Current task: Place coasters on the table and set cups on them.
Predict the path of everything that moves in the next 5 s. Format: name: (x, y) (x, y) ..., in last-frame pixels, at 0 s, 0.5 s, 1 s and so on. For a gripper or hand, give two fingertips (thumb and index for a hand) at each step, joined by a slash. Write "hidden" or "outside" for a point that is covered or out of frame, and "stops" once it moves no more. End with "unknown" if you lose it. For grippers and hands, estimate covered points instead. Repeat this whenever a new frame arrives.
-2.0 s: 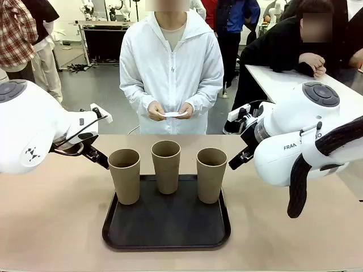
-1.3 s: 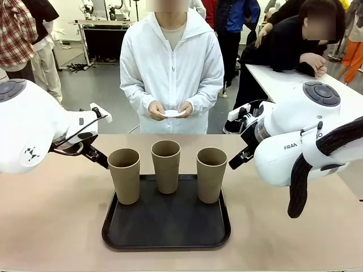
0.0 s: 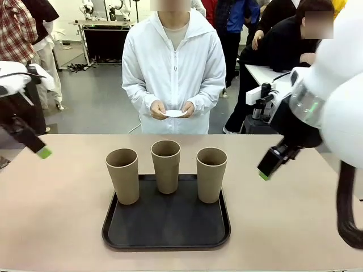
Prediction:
white scalloped coaster: (176, 114) (176, 114) (176, 114) (175, 114) (175, 114) (177, 114) (179, 114) (220, 129) (274, 159) stops
white scalloped coaster: (172, 114) (172, 114) (170, 114) (169, 114) (168, 114) (168, 114) (168, 113) (167, 112) (166, 111) (162, 111) (159, 111)
white scalloped coaster: (174, 113) (174, 114) (174, 114) (172, 114) (171, 114) (172, 114) (171, 114) (171, 113) (170, 112) (166, 111) (163, 111)
hand on the left: (165, 113)/(167, 117) (164, 113)/(167, 117) (163, 113)/(166, 118) (162, 113)/(165, 117) (162, 113)/(165, 117) (164, 113)/(166, 117) (163, 112)/(170, 118) (162, 110)/(169, 115) (161, 109)/(168, 114) (158, 109)/(164, 114) (155, 110)/(161, 114)
hand on the right: (183, 111)/(179, 117) (184, 112)/(180, 117) (184, 112)/(180, 117) (180, 112)/(177, 117) (179, 112)/(176, 116) (181, 111)/(178, 116) (185, 110)/(179, 115) (227, 126)/(223, 129) (266, 150)/(270, 145) (227, 134)/(228, 133) (188, 118)/(187, 120)
robot's left gripper: (50, 154)/(33, 138) (39, 157)/(20, 142) (32, 128)/(24, 137) (12, 90)/(24, 117) (13, 103)/(20, 129) (17, 117)/(19, 142) stops
robot's right gripper: (286, 156)/(261, 174) (286, 154)/(261, 170) (313, 125)/(300, 114) (316, 155)/(319, 139) (333, 164)/(336, 149) (335, 160)/(338, 145) stops

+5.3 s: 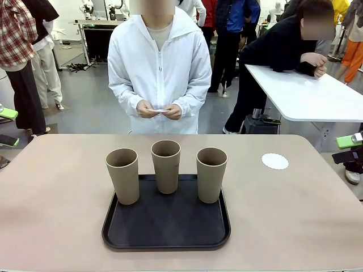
white scalloped coaster: (157, 110) (159, 112) (162, 113) (164, 114) (166, 114) (167, 113) stops
white scalloped coaster: (161, 110) (163, 112) (166, 113) (168, 113) (170, 113) stops
hand on the left: (153, 110)/(158, 113) (155, 111)/(160, 114) (157, 111)/(162, 115) (161, 112)/(163, 116) (164, 112)/(165, 116) (164, 111)/(166, 115) stops
hand on the right: (165, 109)/(162, 113) (167, 110)/(163, 114) (168, 111)/(164, 116) (171, 112)/(167, 116) (174, 112)/(171, 116) stops
robot's right gripper: (334, 160)/(337, 144) (322, 131)/(320, 131) (282, 120)/(282, 137) (271, 132)/(273, 149) (268, 129)/(274, 149) (256, 137)/(262, 156) (245, 156)/(251, 173) (245, 156)/(251, 173) (239, 159)/(245, 177) (222, 162)/(227, 180) (217, 166)/(223, 183)

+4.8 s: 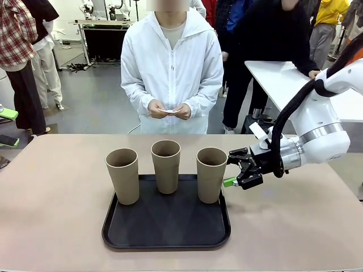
brown cup: (211, 175) (211, 175) (210, 175) (211, 171) (220, 159) (238, 138) (256, 118) (288, 111) (309, 106) (305, 110) (296, 118)
robot's right gripper: (218, 165)/(223, 183) (215, 167)/(220, 185) (205, 173)/(210, 187) (202, 172)/(208, 187) (213, 146)/(218, 162) (223, 128)/(226, 143) (252, 119)/(251, 130) (303, 104)/(302, 112) (302, 108)/(302, 115) (301, 109)/(302, 117) (287, 118)/(289, 128)

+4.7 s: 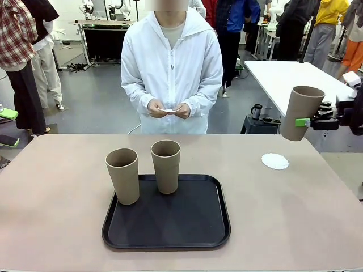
brown cup: (301, 112) (292, 122) (287, 131) (283, 140) (282, 142) stops
robot's right gripper: (295, 113)/(296, 122) (285, 122)/(286, 133) (280, 134)/(282, 143) (276, 140)/(278, 150) (275, 141)/(278, 150) (276, 141)/(279, 152) (282, 148)/(286, 158) (302, 142)/(299, 151) (339, 128)/(324, 137) (332, 122)/(314, 130) (332, 122)/(314, 129)

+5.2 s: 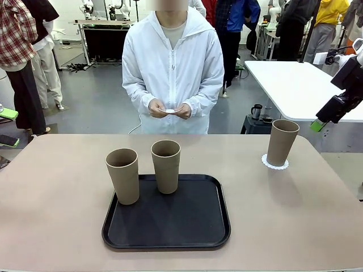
white scalloped coaster: (168, 111) (168, 111) (169, 111) (169, 111) (169, 111) (168, 112) (156, 113) (119, 124) (66, 153) (53, 160) (52, 162)
hand on the left: (165, 109)/(168, 114) (165, 109)/(168, 114) (165, 109)/(168, 114) (166, 109)/(168, 113) (165, 110)/(168, 114) (164, 110)/(167, 115) (149, 112)/(154, 115) (111, 121)/(115, 123) (63, 147)/(58, 144) (51, 154)/(45, 150) (96, 132)/(93, 134)
robot's right gripper: (332, 122)/(314, 129) (332, 122)/(314, 129) (341, 122)/(323, 117) outside outside outside outside (362, 147)/outside stops

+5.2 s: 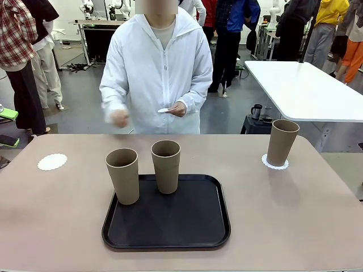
white scalloped coaster: (167, 110) (163, 109) (162, 110) (166, 110) (171, 110) (174, 110) stops
hand on the left: (126, 116)/(126, 122) (158, 108)/(159, 112) (155, 109)/(158, 113) (160, 109)/(162, 113) (165, 109)/(166, 114) (168, 110)/(168, 114) stops
hand on the right: (170, 108)/(166, 112) (166, 108)/(162, 112) (164, 109)/(161, 113) (169, 110)/(167, 113) (175, 111)/(173, 114) (178, 111)/(177, 114) (179, 111)/(178, 114) stops
robot's left gripper: (17, 118)/(18, 143) (17, 118)/(18, 142) (29, 113)/(16, 116) (33, 140)/(25, 122) (38, 141)/(30, 123) (66, 137)/(64, 120) (82, 157)/(90, 140) (78, 168)/(91, 154) (78, 169)/(90, 155) (81, 170)/(93, 155) (93, 173)/(103, 155)

